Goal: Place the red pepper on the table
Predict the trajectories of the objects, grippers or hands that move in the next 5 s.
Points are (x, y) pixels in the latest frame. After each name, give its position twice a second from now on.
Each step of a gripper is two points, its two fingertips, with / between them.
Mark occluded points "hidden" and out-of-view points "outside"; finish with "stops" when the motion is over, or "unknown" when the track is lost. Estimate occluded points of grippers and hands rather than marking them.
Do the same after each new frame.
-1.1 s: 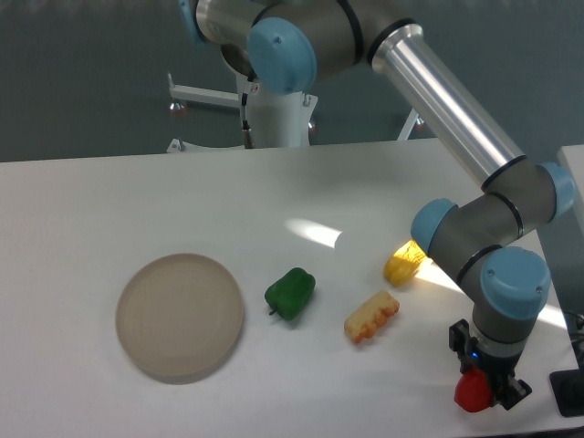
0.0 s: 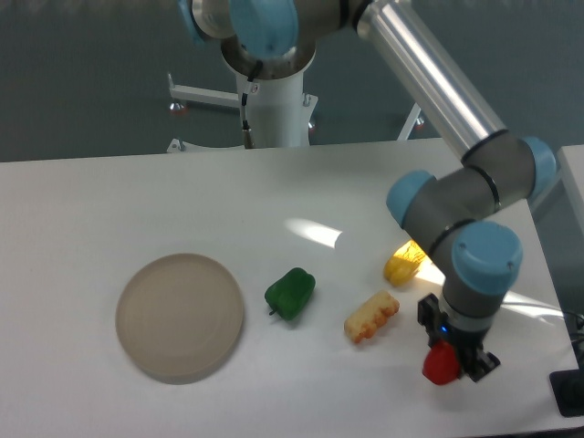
red pepper: (445, 359) (401, 298) (361, 240) (327, 229) (321, 230) (316, 232) (312, 233) stops
gripper: (457, 371)/(440, 352) (411, 309)/(394, 291) (372, 250)/(357, 233) (337, 235)/(322, 219) (323, 234)/(310, 218) (322, 236)/(309, 220) (322, 239)/(308, 223) (322, 242)/(308, 226) (323, 244)/(309, 227) (328, 248)/(306, 221) (338, 249)/(309, 215)

